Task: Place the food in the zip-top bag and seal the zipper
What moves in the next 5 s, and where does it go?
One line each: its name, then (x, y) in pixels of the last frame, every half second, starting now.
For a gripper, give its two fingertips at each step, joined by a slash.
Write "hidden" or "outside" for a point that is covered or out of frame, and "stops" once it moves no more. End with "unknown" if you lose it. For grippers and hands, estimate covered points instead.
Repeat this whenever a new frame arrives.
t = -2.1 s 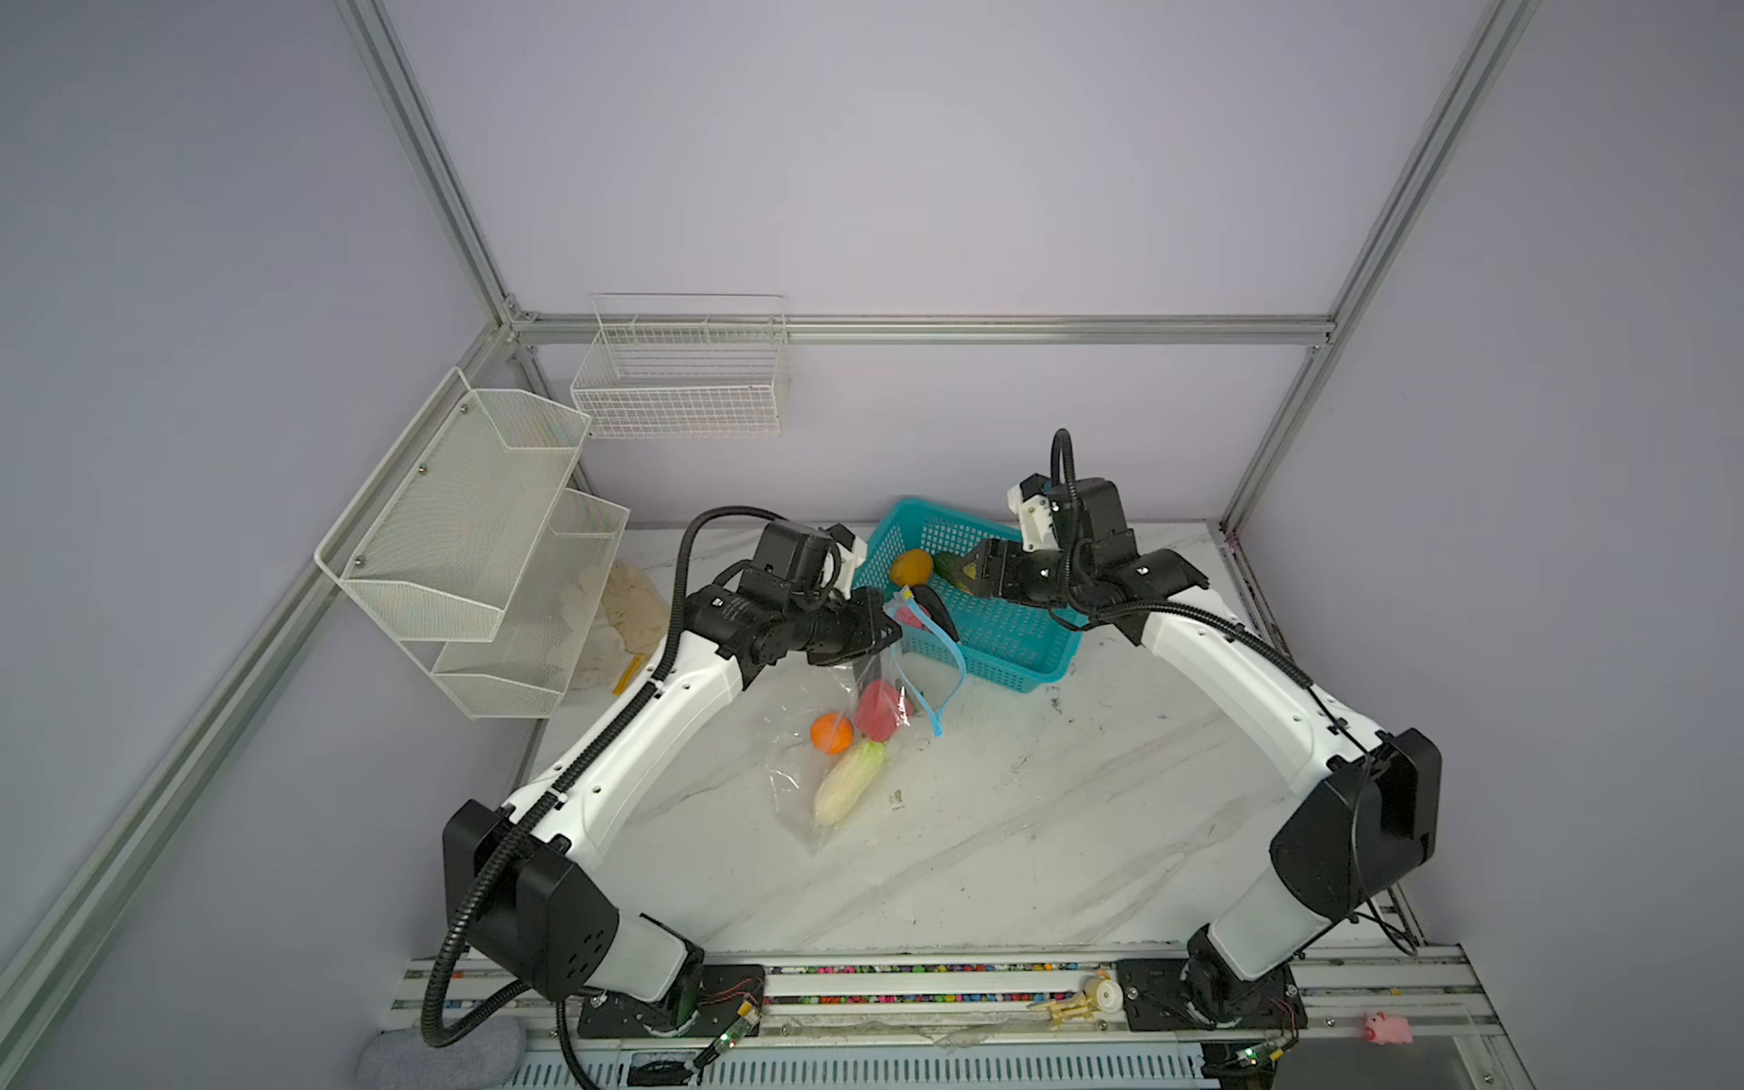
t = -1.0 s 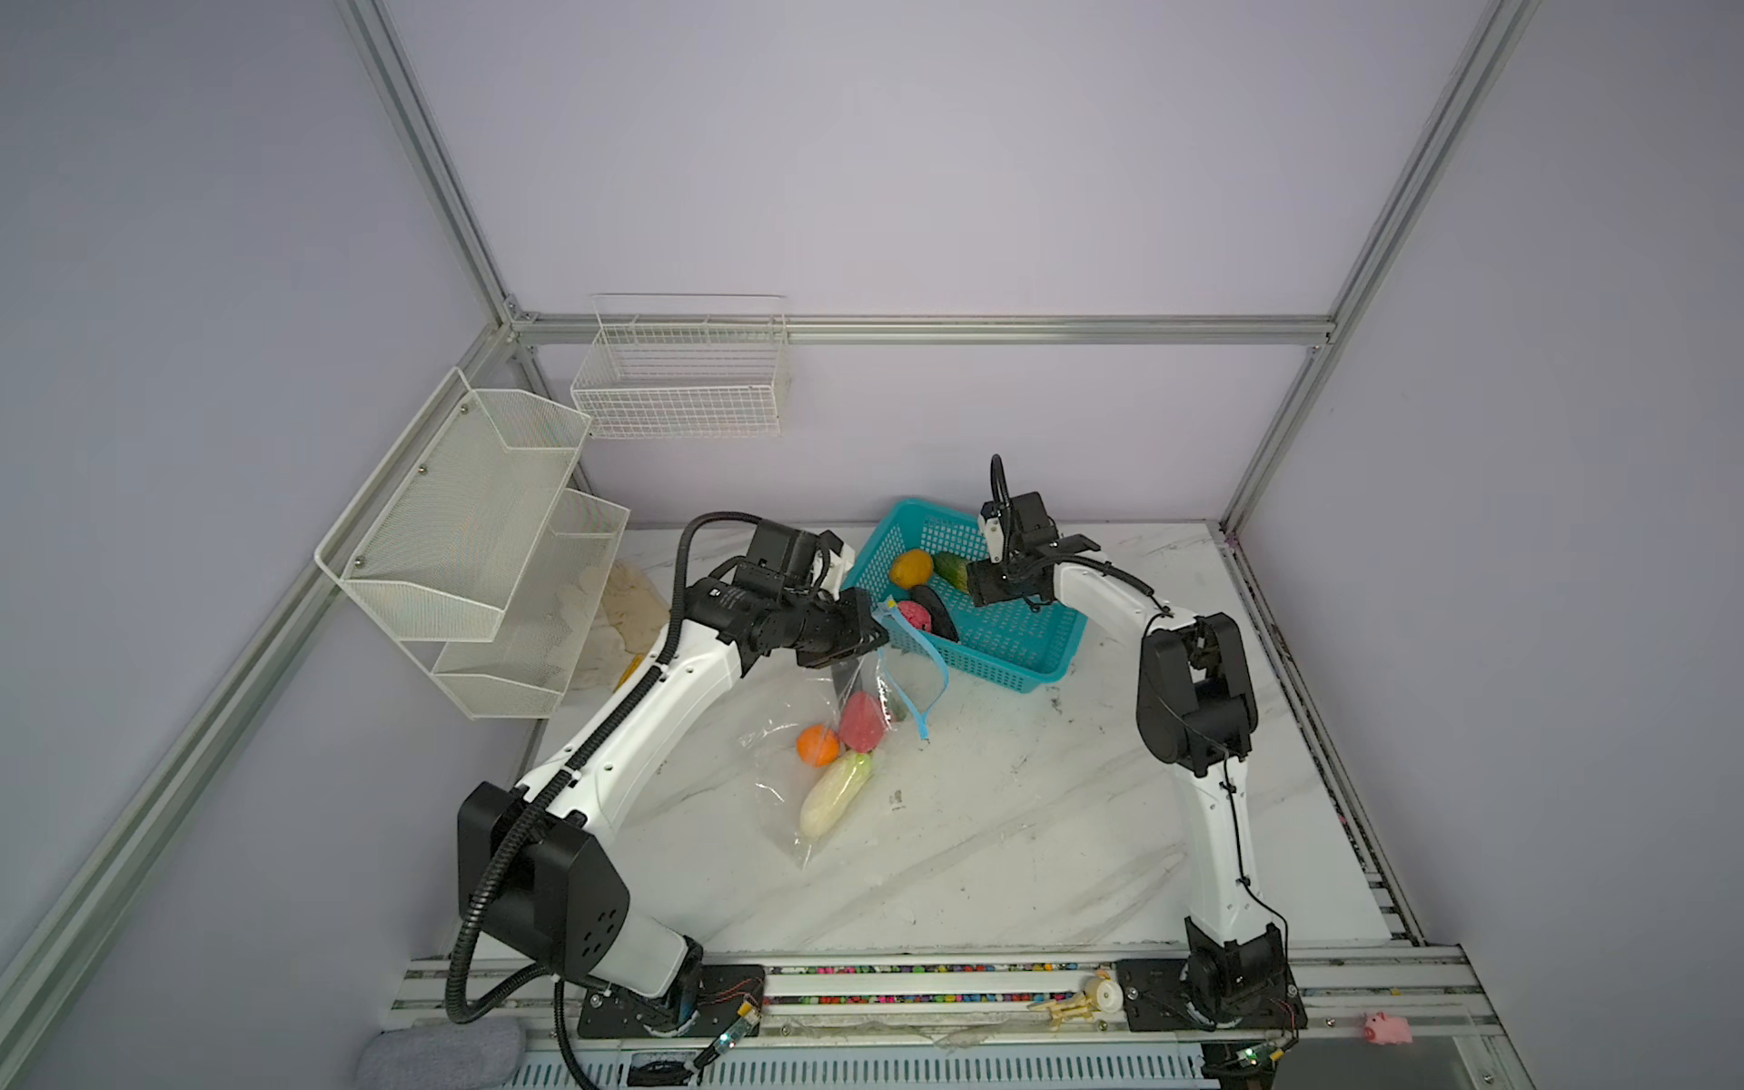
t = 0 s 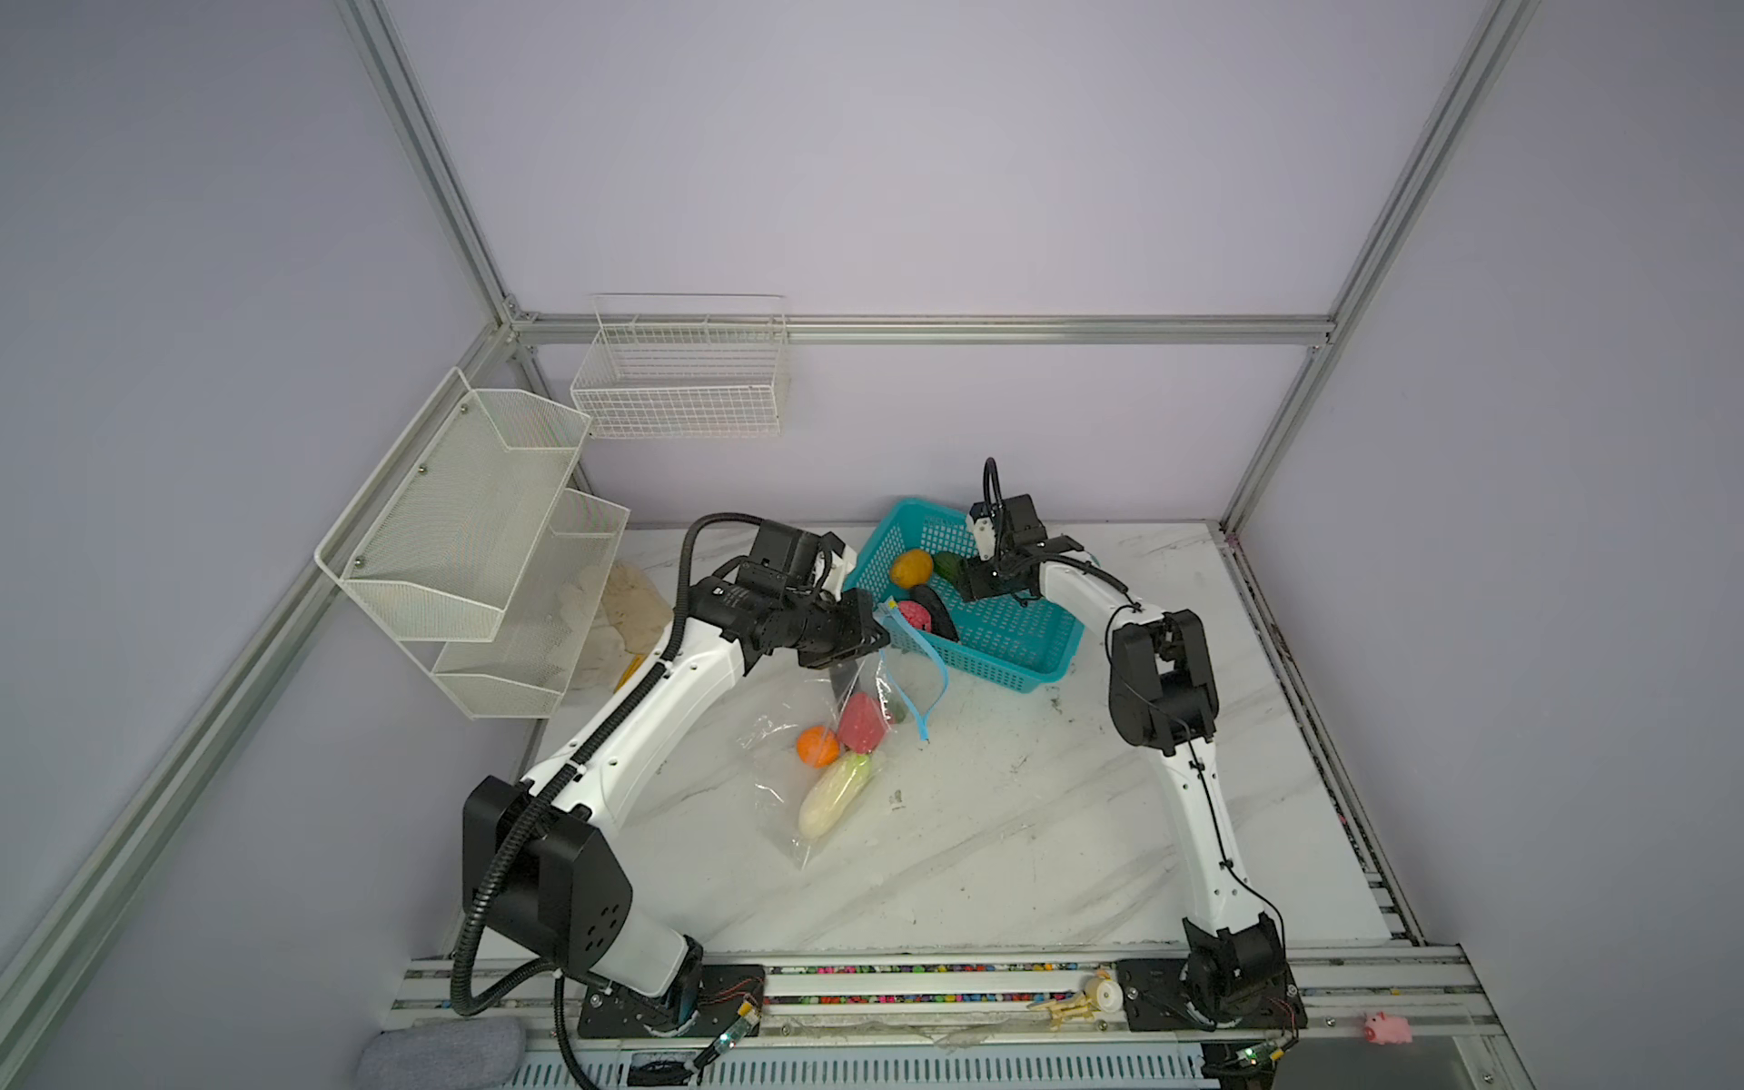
green and orange papaya: (959, 575) (958, 575) (958, 576) (967, 571) (979, 543) (978, 541) (964, 577) (949, 612) (935, 643) (921, 659) (900, 667)
robot's right gripper: (956, 583)/(990, 575) (956, 587)/(985, 581) (957, 595)/(980, 590) (963, 593)/(985, 589) (976, 562)/(1000, 557) (974, 562)/(1000, 556) (964, 612)/(991, 601) (956, 655)/(979, 645) (943, 669)/(963, 660) (917, 685)/(936, 675) (902, 681)/(921, 671)

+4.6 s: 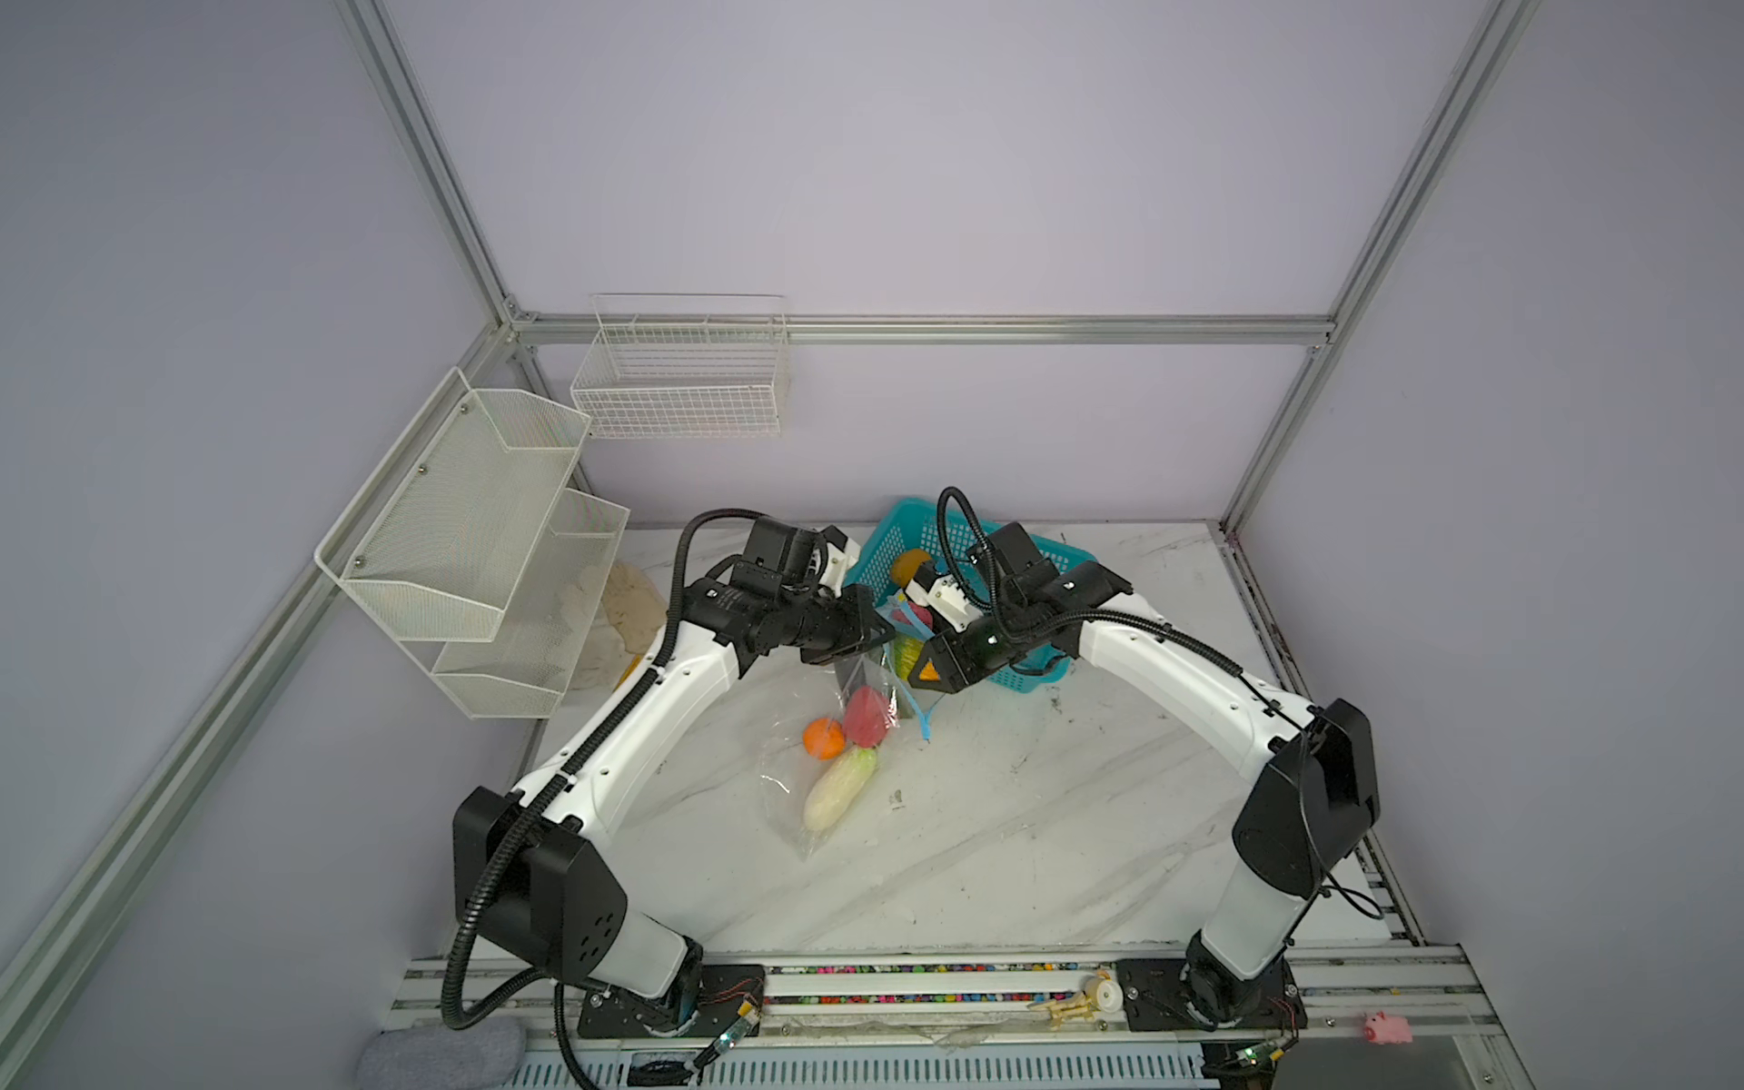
green and orange papaya: (918, 662) (896, 668) (873, 674) (858, 680) (838, 697) (825, 707) (814, 714) (804, 721) stops
robot's left gripper: (893, 633)/(894, 633) (894, 633)/(895, 632) (896, 632)/(898, 632) (895, 631)/(896, 631) (892, 628)/(892, 628) (879, 632)/(881, 632) (853, 630)/(855, 630) (858, 638)/(859, 638) stops
robot's right gripper: (911, 683)/(930, 672) (901, 683)/(920, 673) (893, 682)/(917, 669) (886, 678)/(914, 662) (894, 651)/(927, 632) (958, 582)/(998, 569) (948, 592)/(989, 583) (919, 597)/(952, 585) (905, 614)/(932, 603) stops

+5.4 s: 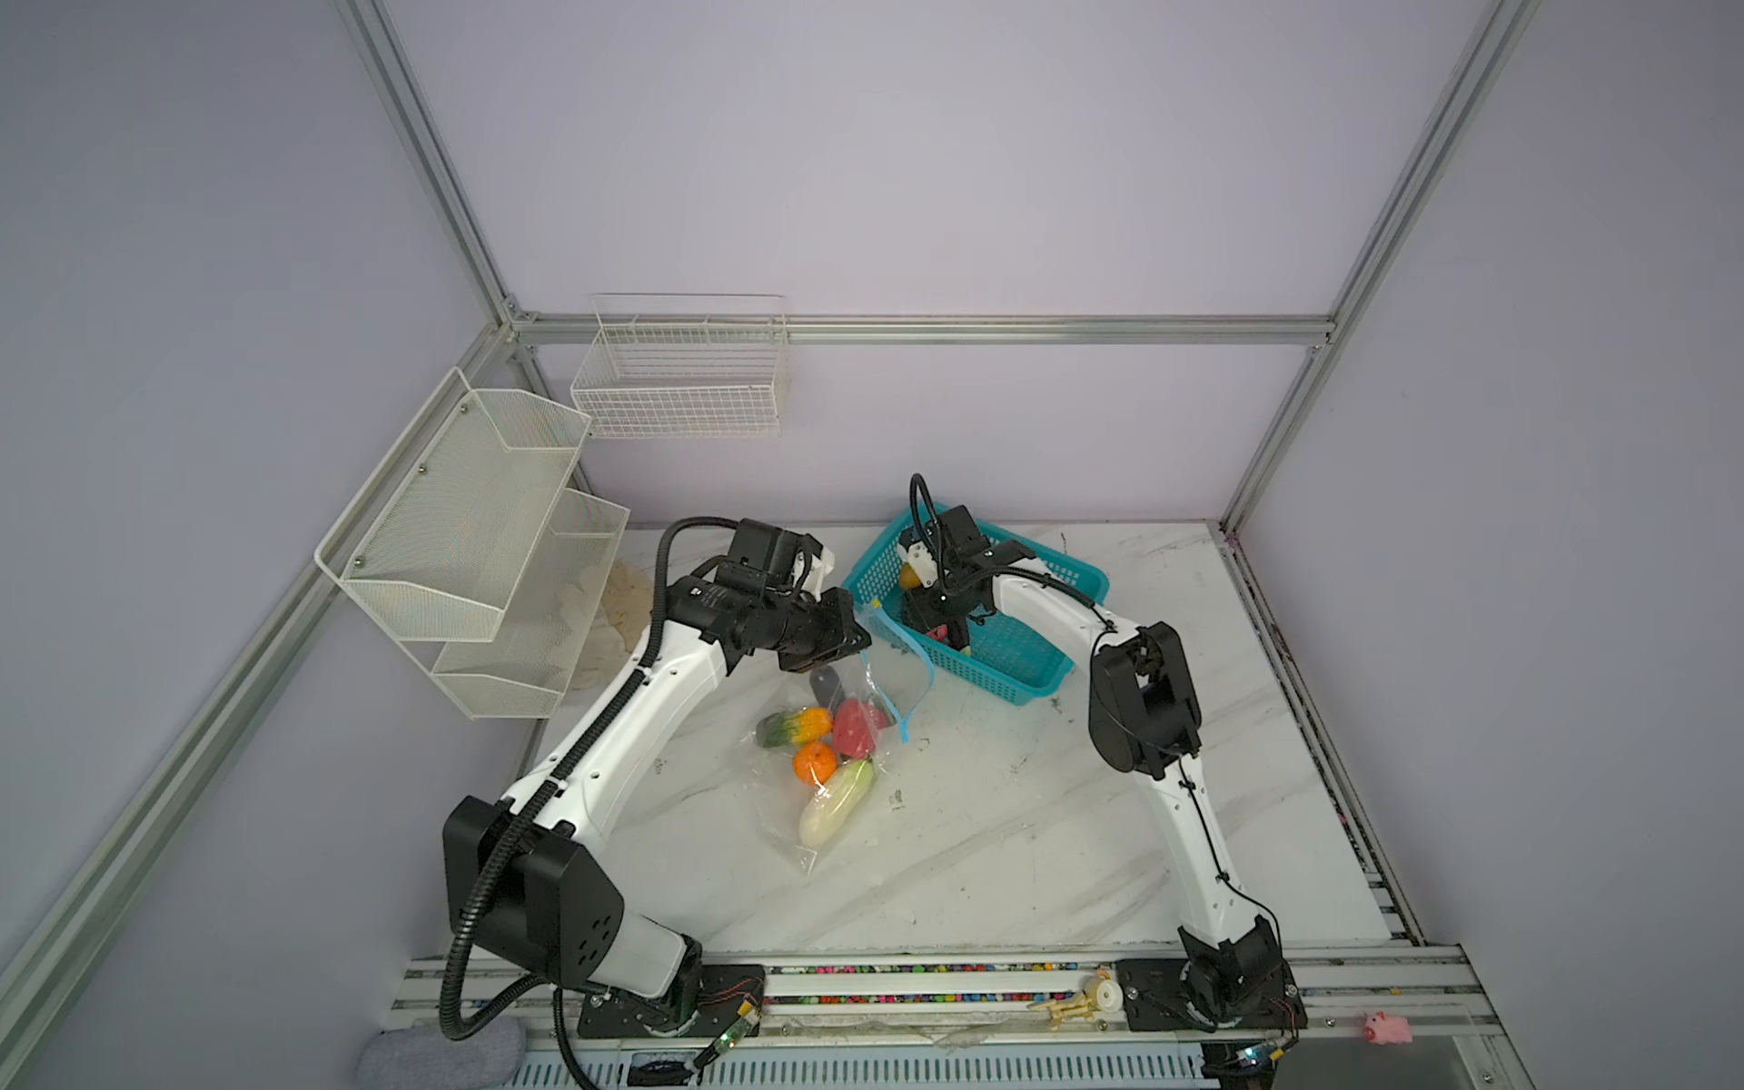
pink round fruit: (937, 627) (944, 629) (946, 629) (943, 627) (945, 610) (950, 594) (956, 582) (944, 597) (920, 633) (909, 650) (901, 659)
robot's right gripper: (906, 618)/(935, 603) (911, 626)/(947, 607) (912, 627)/(945, 611) (913, 621)/(944, 606) (916, 602)/(948, 588) (931, 579)/(965, 569) (939, 575)/(973, 568) (939, 588)/(968, 586) (903, 622)/(929, 620) (890, 638)/(916, 636) (877, 646)/(906, 643)

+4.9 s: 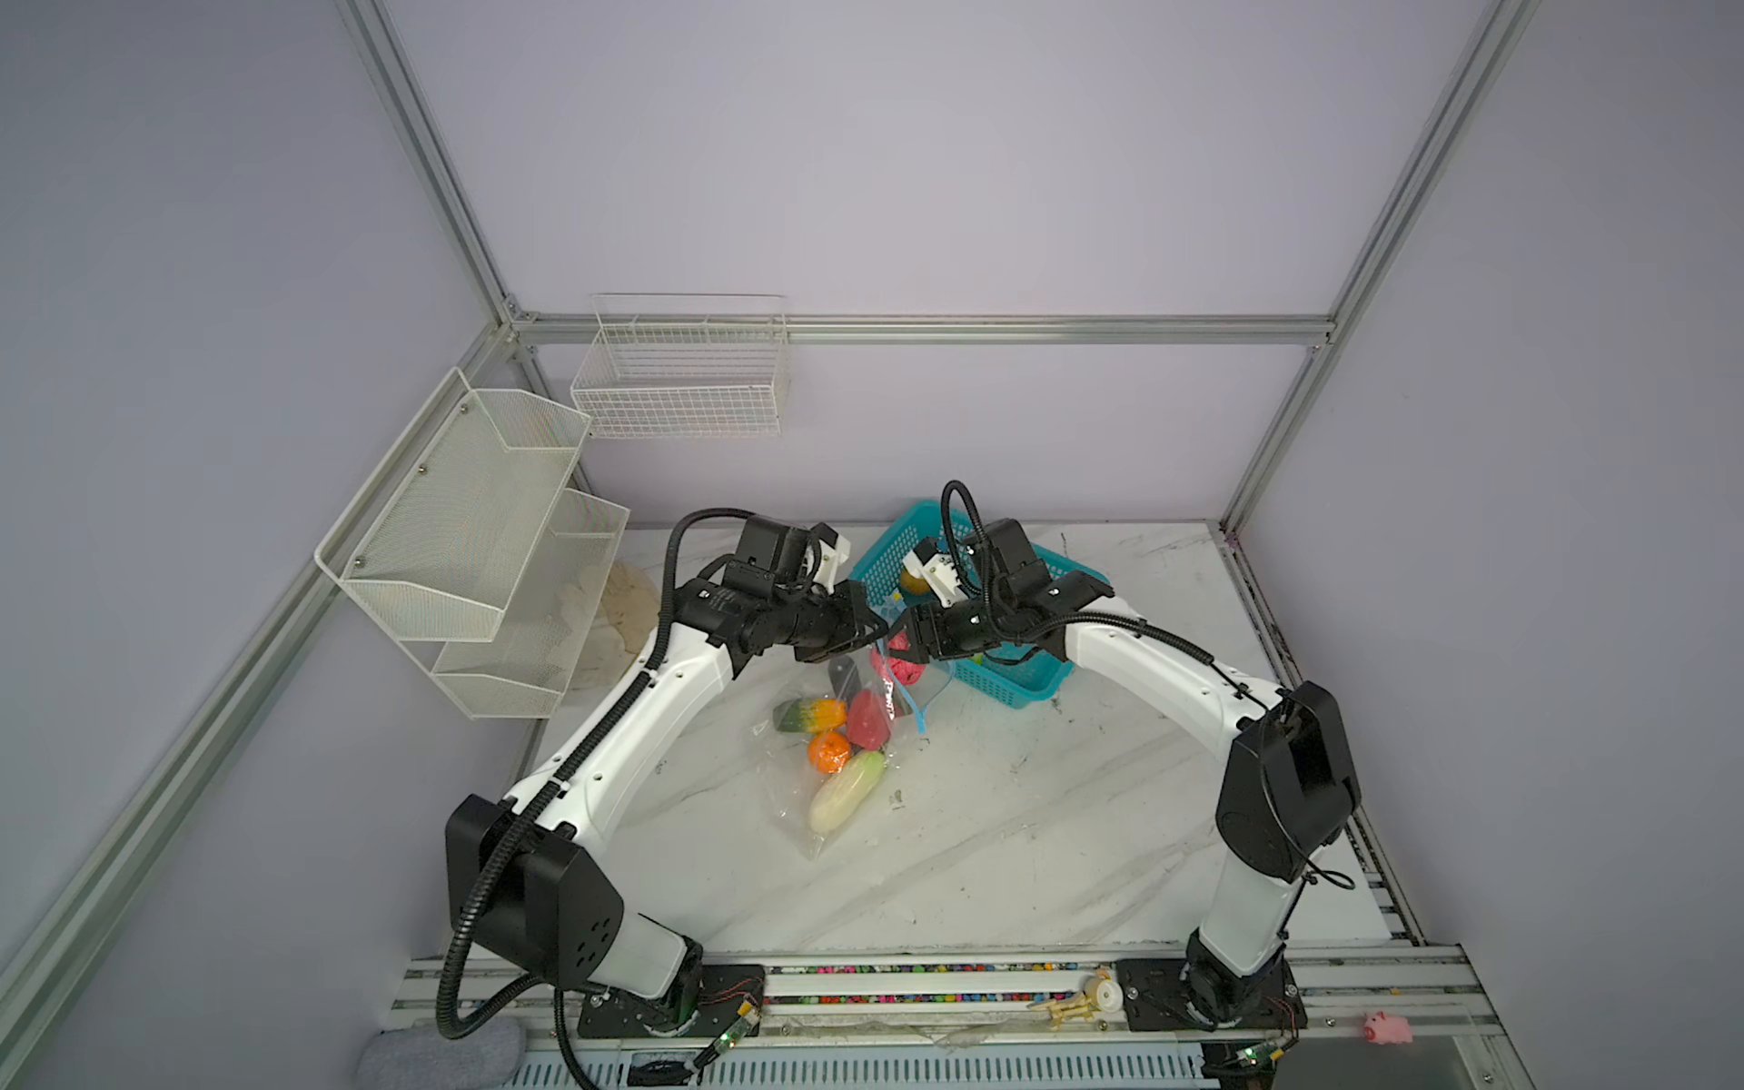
robot's right gripper: (878, 648)/(906, 645) (875, 644)/(906, 640) (874, 642)/(908, 638) (902, 598)/(938, 592) (945, 569)/(986, 564) (946, 610)/(984, 603) (943, 615)/(979, 608) (944, 607)/(981, 600) (941, 606)/(974, 600) (945, 604)/(973, 599) (953, 598)/(980, 594)

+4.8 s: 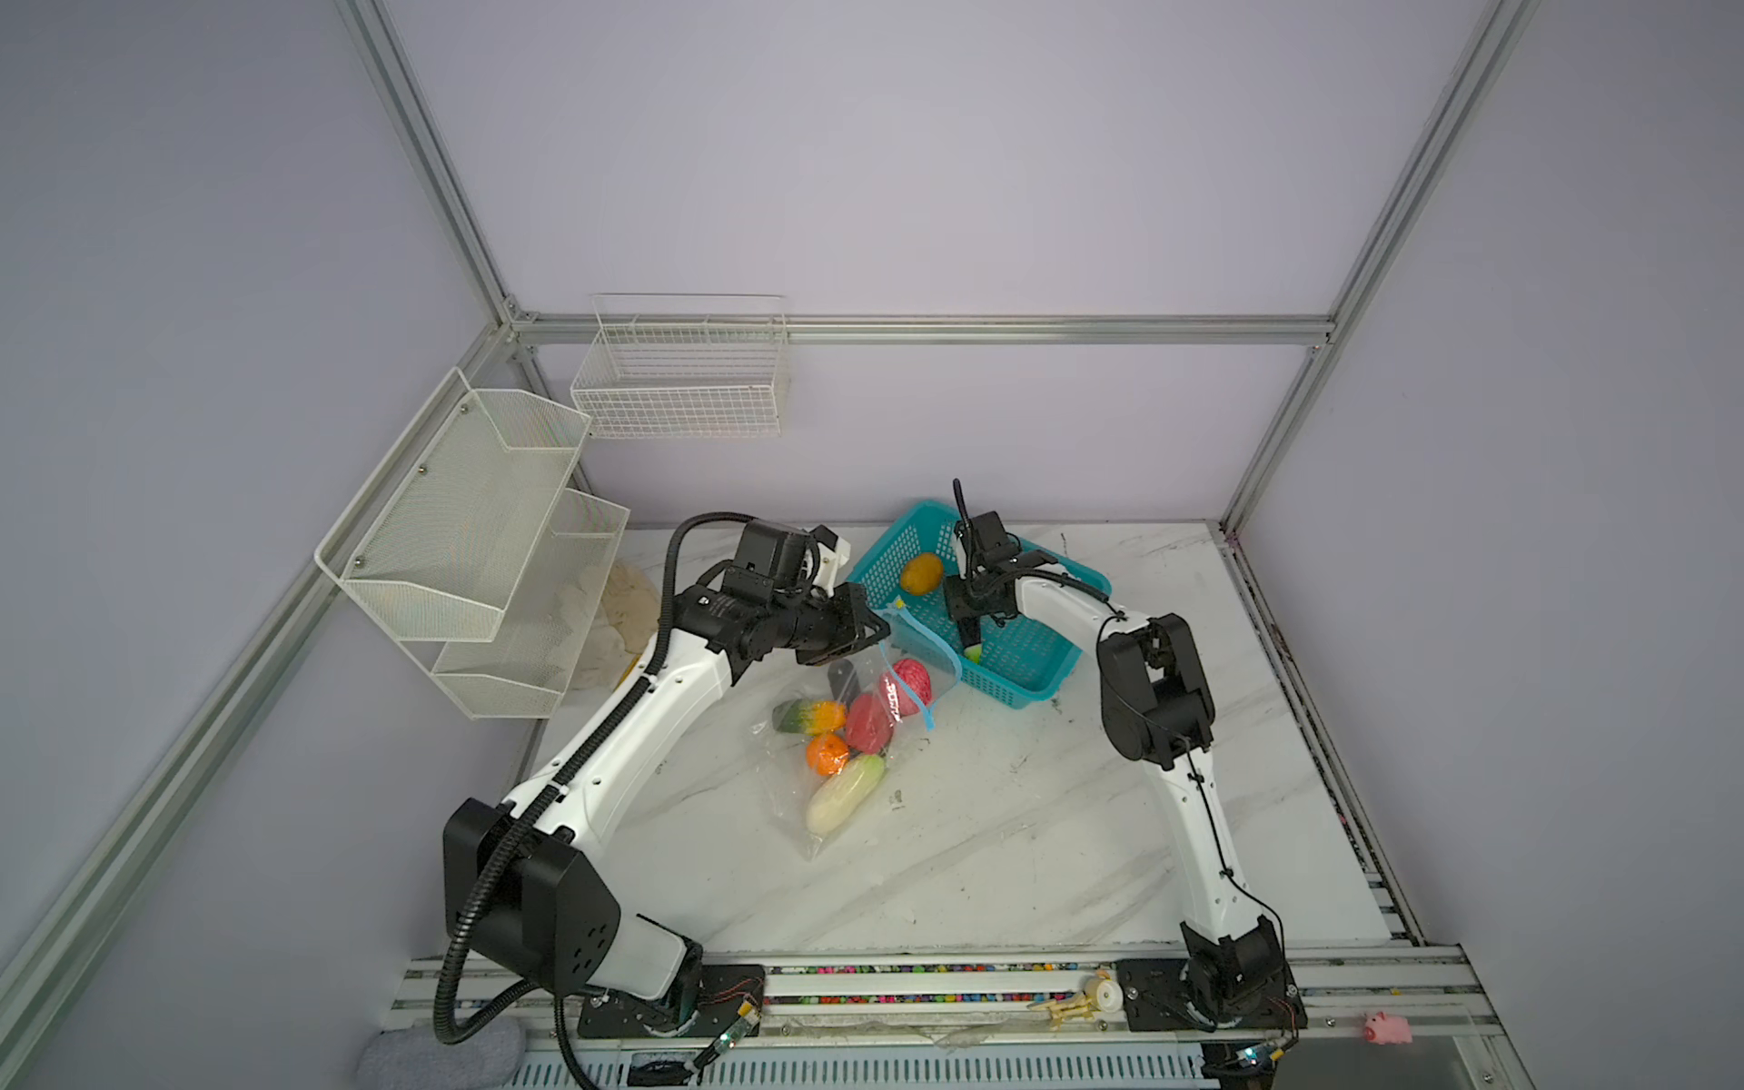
dark eggplant with green stem: (965, 619) (976, 605) (976, 582) (977, 564) (968, 614) (949, 653) (937, 674) (932, 686) (937, 681) (931, 683) (922, 677)
robot's right gripper: (949, 600)/(976, 596) (958, 582)/(986, 579) (960, 557)/(988, 558) (952, 526)/(978, 530) (940, 585)/(962, 586) (907, 628)/(928, 624) (892, 650)/(912, 645) (882, 663)/(903, 658) (875, 672)/(895, 667) stops

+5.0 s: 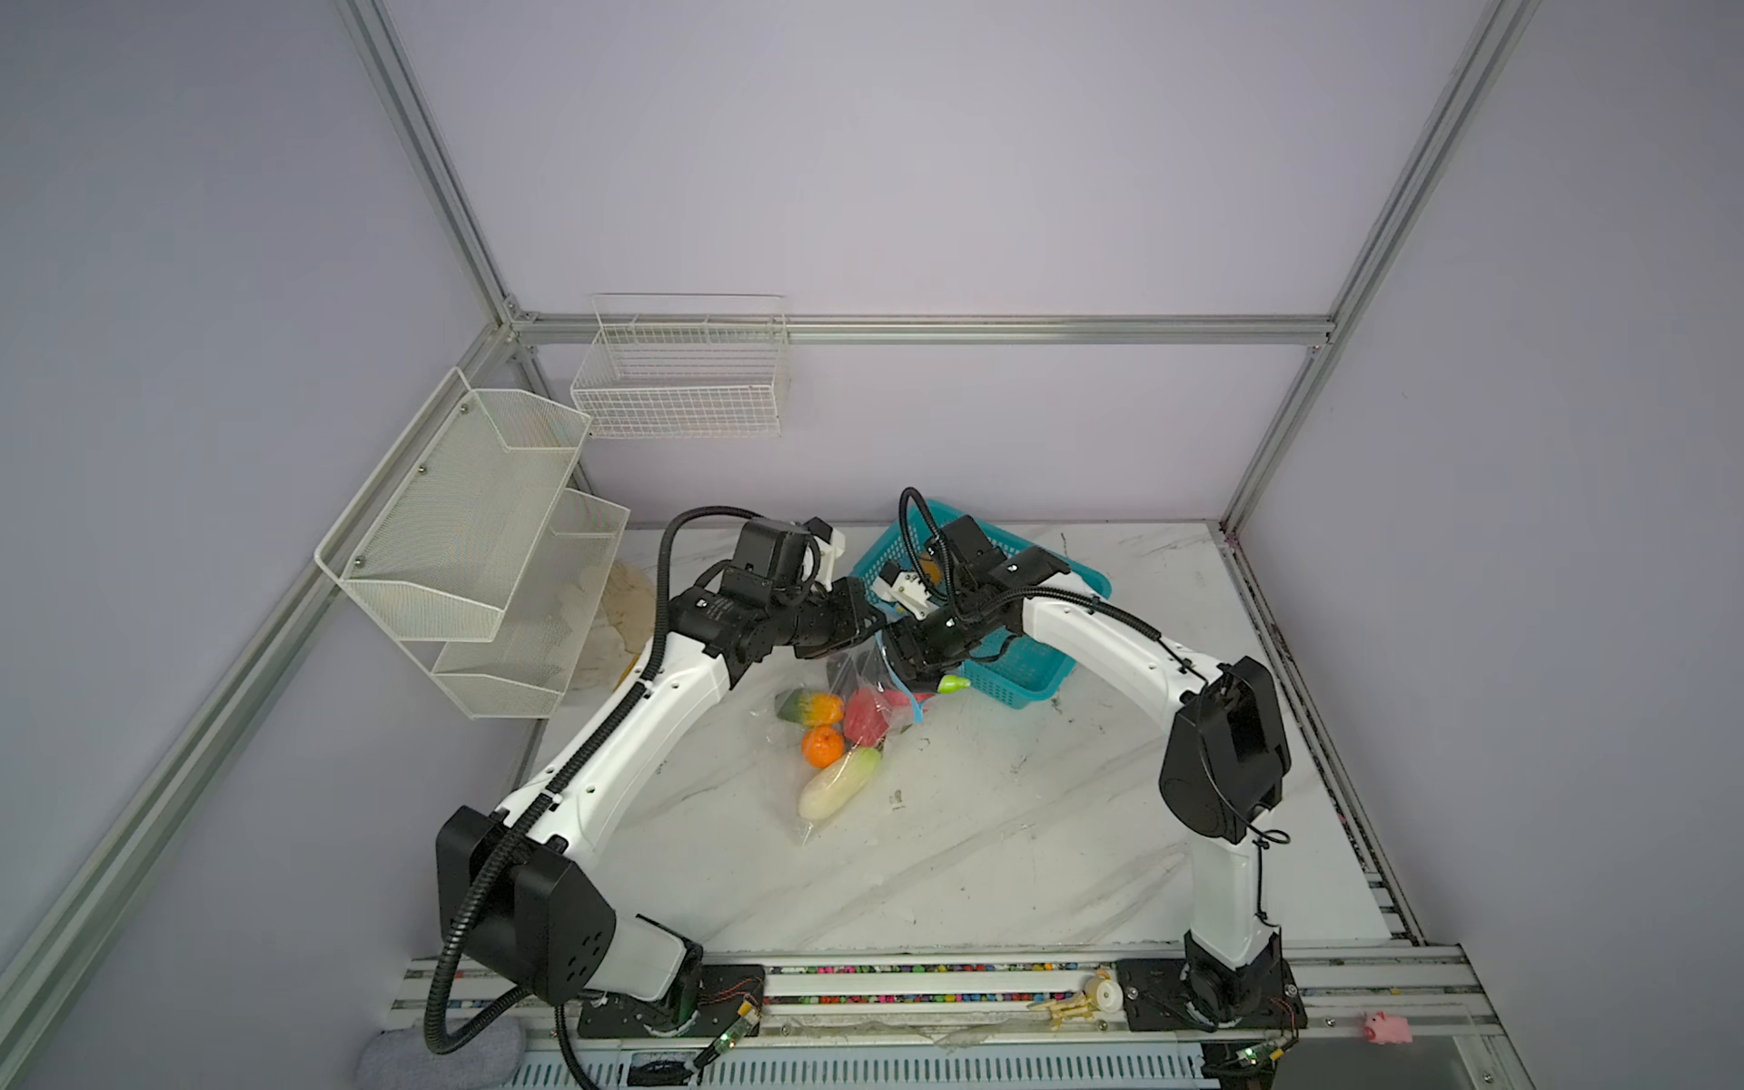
green and orange papaya: (809, 706) (813, 702) (820, 697) (820, 702) (820, 707) (817, 711) (805, 720) (785, 728) (770, 740) (766, 763) (766, 763)
pink round fruit: (907, 687) (915, 679) (917, 679) (914, 688) (911, 697) (899, 704) (883, 695) (868, 669) (863, 682) (869, 708) (872, 711)
dark eggplant with green stem: (921, 676) (878, 679) (869, 674) (867, 677) (865, 680) (856, 681) (836, 674) (813, 658) (809, 672) (823, 692) (839, 687)
small orange: (823, 744) (828, 740) (833, 735) (830, 741) (827, 747) (825, 750) (824, 748) (823, 737) (811, 750) (807, 777) (807, 777)
red pepper: (864, 717) (867, 711) (871, 707) (869, 711) (867, 715) (859, 717) (846, 710) (832, 693) (824, 706) (828, 733) (831, 736)
dark avocado: (842, 673) (845, 671) (850, 669) (850, 674) (850, 679) (846, 682) (826, 681) (796, 674) (787, 686) (793, 708) (796, 711)
robot's left gripper: (887, 624)/(888, 623) (888, 620)/(889, 619) (890, 619)/(891, 619) (894, 629)/(895, 629) (893, 632)/(894, 632) (888, 641)/(889, 640) (862, 622)/(863, 622) (831, 605)/(832, 605) (824, 618)/(826, 617) (839, 636)/(840, 636) (847, 648)/(849, 648)
robot's right gripper: (863, 678)/(894, 672) (867, 672)/(902, 665) (888, 633)/(923, 622) (957, 624)/(992, 625) (955, 668)/(973, 672) (938, 666)/(941, 666) (916, 637)/(918, 638) (896, 616)/(897, 616) (894, 639)/(896, 640) (896, 652)/(901, 653) (937, 592)/(959, 594)

